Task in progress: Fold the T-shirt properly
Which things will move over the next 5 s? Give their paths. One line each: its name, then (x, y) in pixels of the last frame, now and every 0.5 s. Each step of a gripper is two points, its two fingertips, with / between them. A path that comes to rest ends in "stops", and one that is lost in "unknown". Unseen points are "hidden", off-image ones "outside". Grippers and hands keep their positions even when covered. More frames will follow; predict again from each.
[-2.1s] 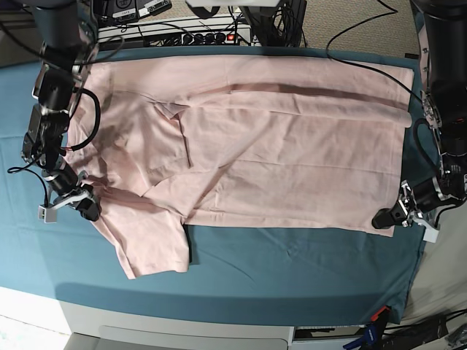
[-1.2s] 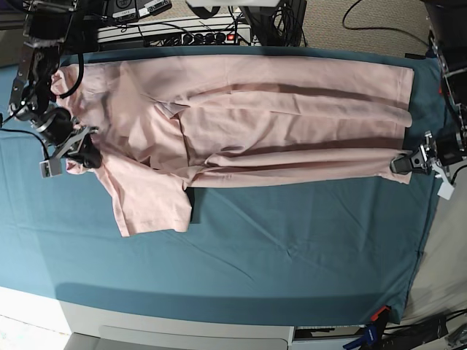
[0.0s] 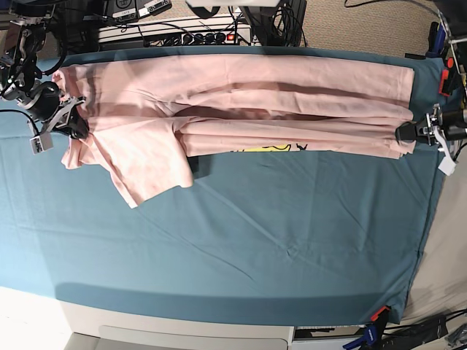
robot's left gripper: (402, 141)/(401, 142) (401, 140)/(401, 140) (406, 140)/(399, 140) (435, 165)/(428, 165) (434, 168)/(427, 167) (434, 167)/(427, 167) (434, 167)/(427, 167) (434, 168)/(427, 168) (434, 169)/(427, 168) (435, 170)/(428, 170) (441, 176)/(434, 175)
robot's right gripper: (87, 129)/(86, 129) (90, 114)/(89, 114) (95, 109)/(88, 111) (76, 156)/(61, 157) (125, 189)/(115, 184) (134, 184)/(128, 181) (131, 187)/(130, 188) (154, 118)/(153, 119) (159, 97)/(158, 98) (202, 71)/(202, 72) (209, 67)/(195, 83)

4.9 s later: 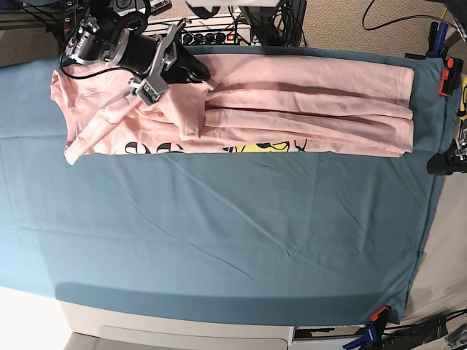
pink T-shirt: (231, 105) (231, 104) (231, 104) (231, 104) (226, 104) (220, 104) (204, 104) (186, 104) (180, 104) (177, 104) (176, 104)
robot's left gripper: (440, 176)/(433, 175) (459, 164)/(452, 164) (449, 123)/(441, 123) (421, 125)/(414, 125) (407, 124)/(401, 125) (399, 130)/(397, 129) (316, 124)/(314, 123) (234, 119)/(233, 117) (215, 122)/(213, 120) (195, 116)/(193, 113) (192, 124)/(185, 112)
robot's right gripper: (207, 67)/(203, 73) (174, 103)/(154, 118) (122, 116)/(99, 126) (111, 119)/(88, 126) (69, 131)/(47, 131) (71, 120)/(50, 119) (44, 111)/(24, 107) stops

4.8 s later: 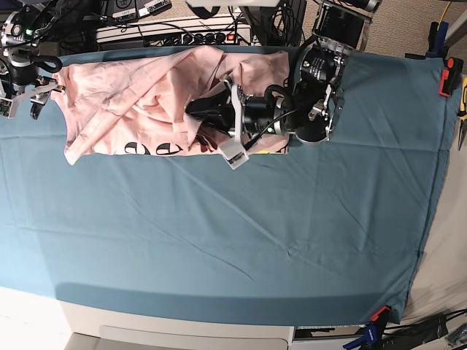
robot's left gripper: (193, 118)/(191, 116) (200, 127)/(193, 114) (273, 139)/(273, 138) (260, 122)/(260, 122) (242, 119)/(242, 118) (252, 127)/(252, 127) (219, 113)/(218, 113) (165, 61)/(165, 60) (218, 125)/(218, 124) (180, 81)/(180, 80) (154, 42)/(154, 42)
robot's right gripper: (40, 110)/(22, 104) (40, 111)/(22, 105) (40, 111)/(21, 106) (41, 112)/(23, 107) (41, 112)/(23, 107) (41, 113)/(23, 107) (42, 114)/(24, 108) (42, 114)/(24, 108) (42, 115)/(23, 109) (42, 115)/(23, 109) (33, 115)/(14, 111)

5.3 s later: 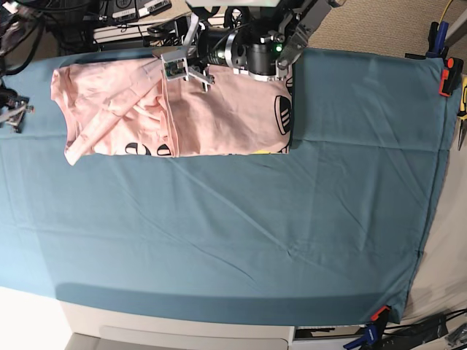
pink T-shirt: (176, 104) (176, 104) (176, 104) (176, 104) (178, 104) (183, 103) (191, 102) (221, 104) (225, 105) (229, 104) (231, 105)
robot's left gripper: (156, 52)/(152, 31) (159, 56)/(155, 34) (159, 56)/(155, 34) (159, 56)/(155, 34) (159, 56)/(155, 34) (163, 58)/(158, 40) (176, 75)/(170, 59) (216, 84)/(208, 69) (231, 98)/(221, 83) (284, 121)/(272, 108) (297, 120)/(285, 107)
robot's right gripper: (25, 123)/(7, 119) (51, 114)/(45, 107) (68, 114)/(64, 107) (84, 116)/(80, 109) (100, 116)/(95, 111) (104, 113)/(103, 112) (125, 109)/(123, 111) (187, 118)/(185, 119) (221, 112)/(218, 113) (242, 114)/(240, 115) (255, 110)/(245, 116)

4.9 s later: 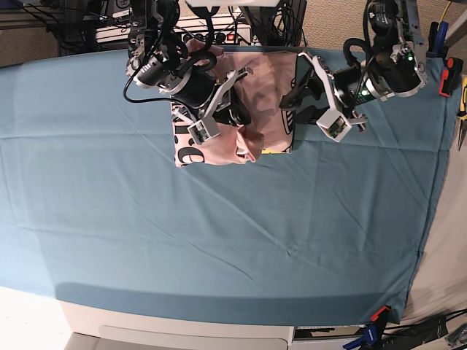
robot's left gripper: (295, 120)/(284, 107) (303, 119)/(291, 106) (308, 118)/(297, 105) (305, 118)/(294, 104) (305, 117)/(294, 104) (305, 105)/(294, 91) (287, 87)/(278, 73) (288, 79)/(279, 66) (285, 81)/(284, 80) (253, 60)/(253, 60) (251, 74)/(251, 73)
robot's right gripper: (249, 113)/(246, 114) (284, 105)/(275, 114) (232, 125)/(232, 125) (231, 104)/(231, 104) (267, 78)/(267, 78) (247, 118)/(246, 118) (164, 139)/(164, 139) (175, 165)/(175, 165) (213, 169)/(213, 169) (238, 168)/(238, 168) (228, 156)/(228, 156)

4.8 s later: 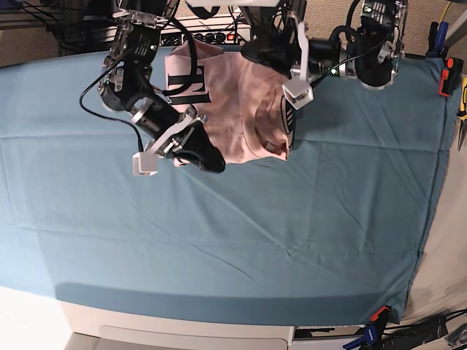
robot's left gripper: (248, 57)/(247, 56) (253, 74)/(252, 73) (258, 88)/(258, 88) (283, 102)/(279, 99) (287, 104)/(273, 94) (291, 106)/(273, 93) (308, 108)/(289, 97) (329, 78)/(312, 73) (284, 69)/(267, 62) (292, 73)/(273, 66) (286, 71)/(283, 71)
robot's right gripper: (226, 161)/(226, 161) (224, 146)/(223, 146) (215, 153)/(215, 153) (215, 171)/(208, 173) (155, 174)/(147, 172) (179, 157)/(172, 156) (193, 149)/(190, 149) (192, 149)/(191, 149) stops

